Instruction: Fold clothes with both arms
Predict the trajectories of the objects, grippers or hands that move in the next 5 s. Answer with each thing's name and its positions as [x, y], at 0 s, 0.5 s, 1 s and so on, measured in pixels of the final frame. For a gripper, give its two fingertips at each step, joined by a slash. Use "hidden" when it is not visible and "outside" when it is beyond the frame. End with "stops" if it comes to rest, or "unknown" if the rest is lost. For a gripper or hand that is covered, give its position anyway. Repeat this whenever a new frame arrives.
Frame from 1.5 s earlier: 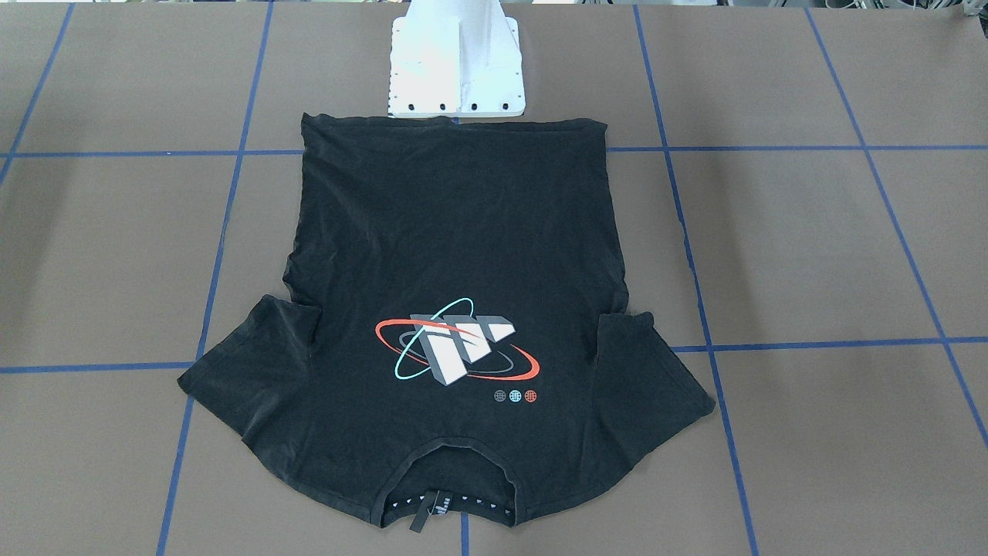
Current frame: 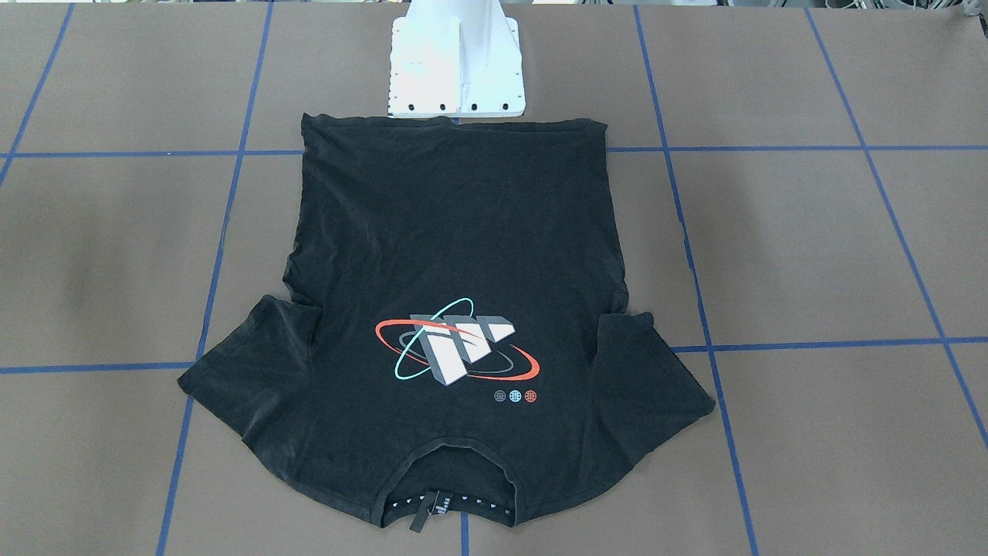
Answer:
robot's left gripper: outside outside/[953, 303] outside/[948, 310] stops
robot's right gripper: outside [136, 376]/[67, 396] [208, 368]/[148, 390] [211, 370]/[163, 387] [212, 372]/[171, 385] [206, 375]/[184, 383] [211, 376]/[210, 377] [277, 381]/[276, 381] [366, 398]/[365, 398] [397, 410]/[396, 410] [409, 412]/[388, 416]

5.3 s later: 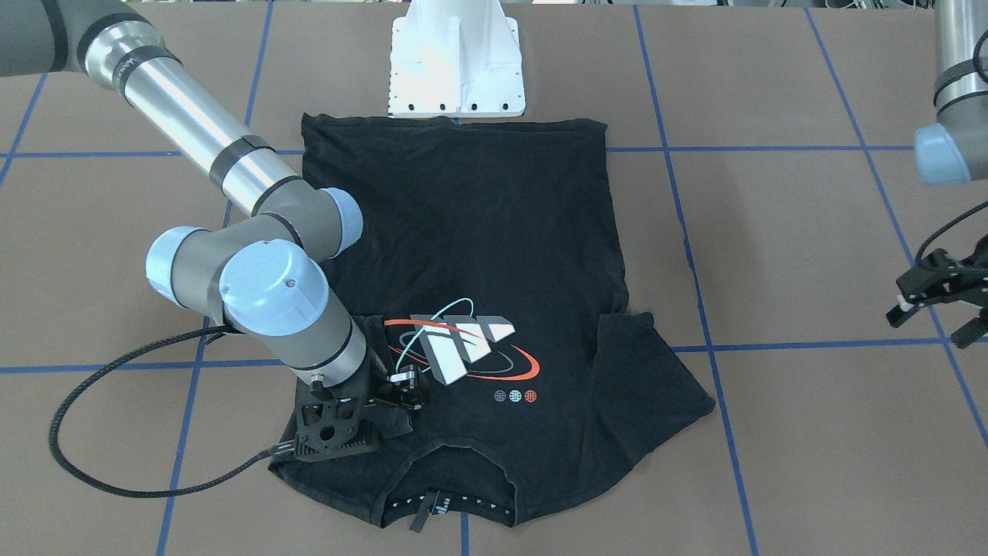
robot's left gripper: [958, 344]/[897, 324] [796, 384]/[741, 369] [734, 404]/[688, 392] [721, 403]/[685, 395] [719, 407]/[686, 400] [718, 413]/[689, 407] [707, 413]/[695, 410] [686, 405]/[685, 405] [607, 375]/[606, 375] [543, 408]/[543, 408] [528, 424]/[527, 424]
robot's right gripper: [415, 411]/[364, 421] [385, 385]/[319, 397] [377, 375]/[312, 387] [367, 367]/[303, 379] [352, 339]/[290, 352] [343, 318]/[282, 332] [339, 302]/[277, 315] [327, 285]/[265, 297] [313, 259]/[253, 271] [310, 250]/[251, 263] [308, 250]/[250, 262]

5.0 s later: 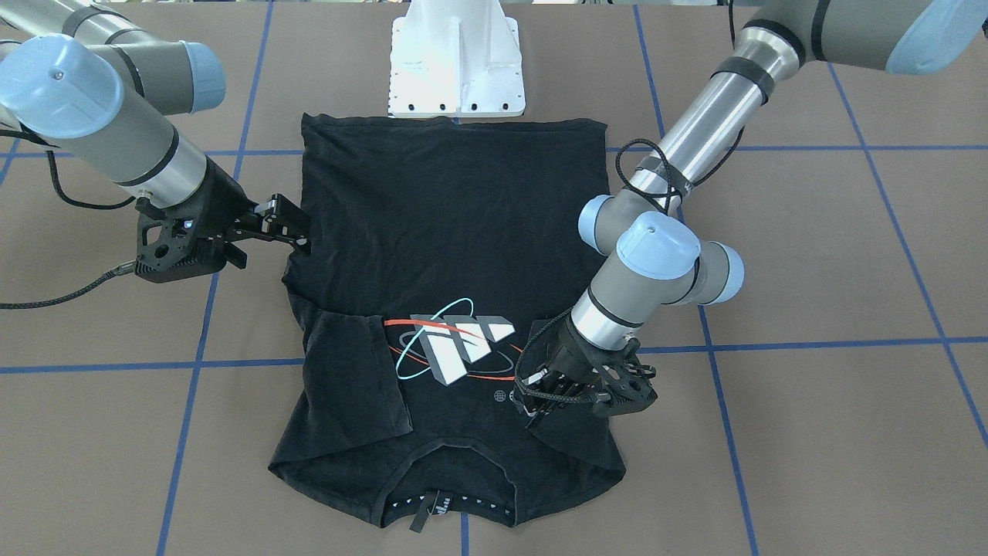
robot's left gripper: [526, 424]/[526, 424] [519, 423]/[518, 423] [550, 379]/[510, 379] [607, 294]/[566, 287] [659, 217]/[621, 205] [640, 177]/[604, 165] [616, 153]/[580, 140] [605, 139]/[570, 126] [599, 131]/[565, 119] stops
robot's right gripper: [308, 250]/[249, 262] [305, 251]/[247, 262] [309, 224]/[253, 233] [308, 187]/[255, 195] [301, 152]/[251, 162] [301, 134]/[254, 145] [300, 126]/[254, 138] stops

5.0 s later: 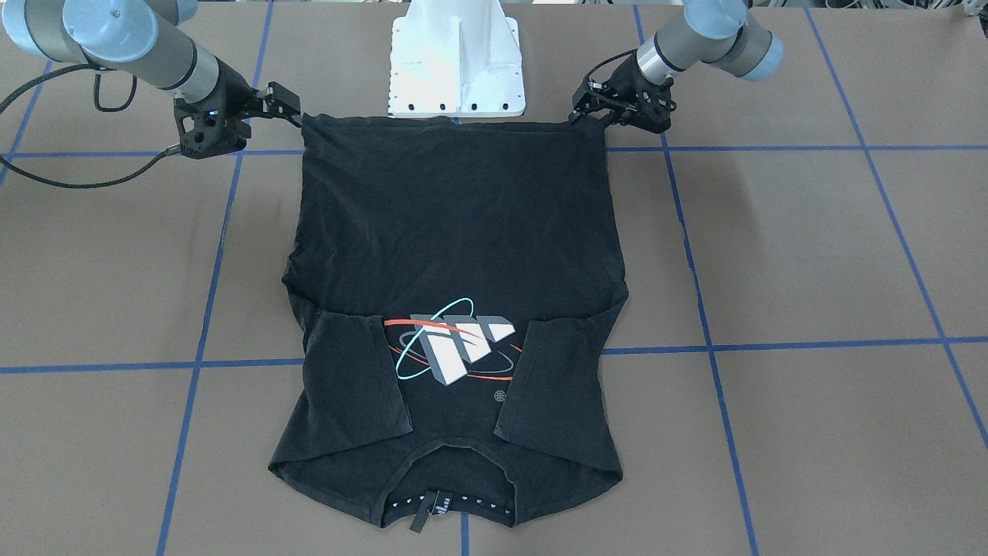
robot's left gripper: [594, 131]/[568, 123] [591, 128]/[570, 121] [598, 124]/[577, 117] [600, 121]/[582, 115] [593, 120]/[575, 114] [590, 120]/[574, 115] [582, 118]/[582, 118] [580, 116]/[580, 116] stops
robot's right gripper: [299, 122]/[253, 133] [299, 124]/[253, 134] [299, 124]/[253, 135] [299, 125]/[253, 136] [298, 126]/[252, 137] [299, 127]/[253, 137] [299, 131]/[253, 141] [311, 133]/[264, 143] [326, 124]/[281, 133] [329, 116]/[286, 125] [327, 116]/[300, 121]

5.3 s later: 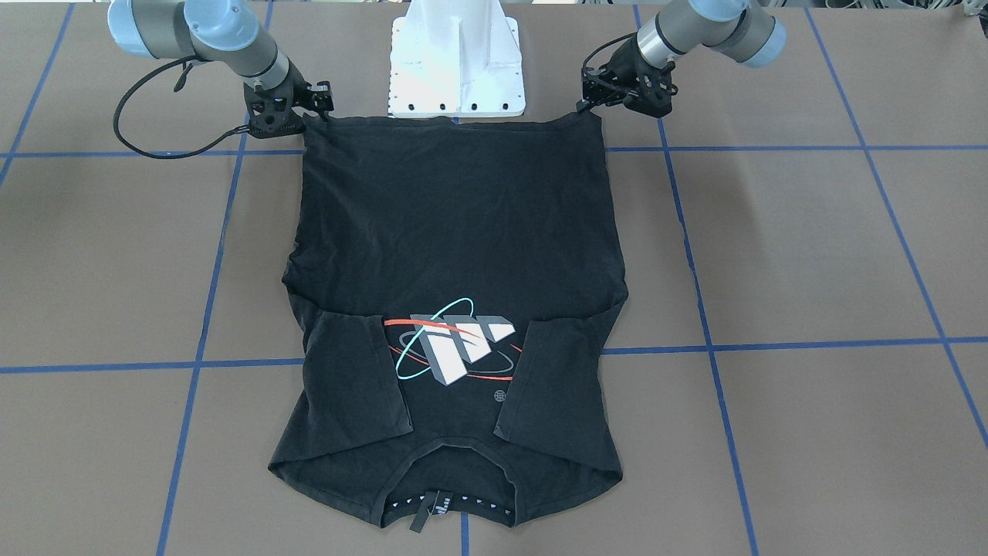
black printed T-shirt: [452, 314] [452, 314] [452, 313] [452, 312] [449, 303] [440, 279] [432, 255] [427, 263] [427, 297] [426, 331] [423, 335]
robot's left gripper: [577, 112]/[577, 112] [577, 112]/[577, 112] [575, 110]/[575, 110] [575, 109]/[575, 109] [572, 93]/[572, 93] [578, 68]/[578, 68] [573, 42]/[573, 41] [581, 48]/[581, 48] [596, 137]/[596, 137] [618, 220]/[618, 220] [612, 294]/[612, 294]
robot's right gripper: [326, 117]/[299, 121] [325, 117]/[298, 121] [321, 119]/[302, 122] [313, 122]/[312, 122] [312, 104]/[311, 104] [282, 64]/[281, 64] [258, 49]/[257, 50] [249, 89]/[248, 90] [245, 181]/[244, 181] [212, 281]/[211, 281] [210, 341]/[209, 341]

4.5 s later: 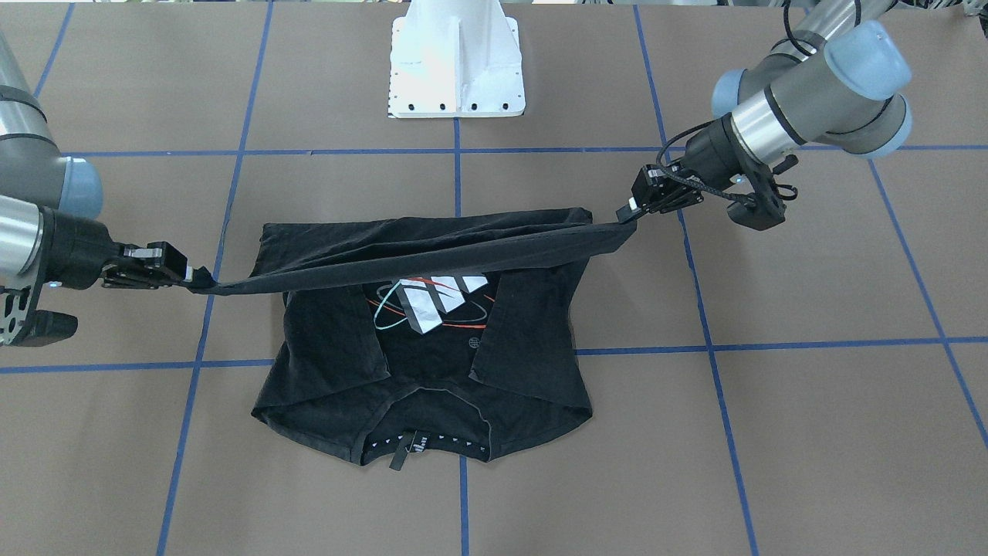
black printed T-shirt: [426, 330] [423, 335] [424, 338] [426, 342] [427, 344] [429, 345] [430, 345] [431, 346] [431, 346] [431, 345] [436, 302]
robot's left gripper: [618, 218]/[618, 218] [612, 292]/[612, 292] [636, 346]/[636, 346] [630, 361]/[630, 361] [595, 349]/[595, 349] [616, 353]/[596, 356] [657, 356]/[615, 363] [661, 338]/[618, 343] [660, 327]/[615, 331] [664, 328]/[621, 333] [664, 332]/[629, 337]
robot's right gripper: [213, 279]/[211, 279] [210, 339]/[209, 339] [211, 376]/[210, 376] [217, 381]/[216, 382] [248, 367]/[247, 367] [255, 369]/[231, 371] [261, 343]/[214, 347] [295, 267]/[252, 274] [289, 260]/[250, 264] [284, 260]/[273, 262] [323, 190]/[322, 191]

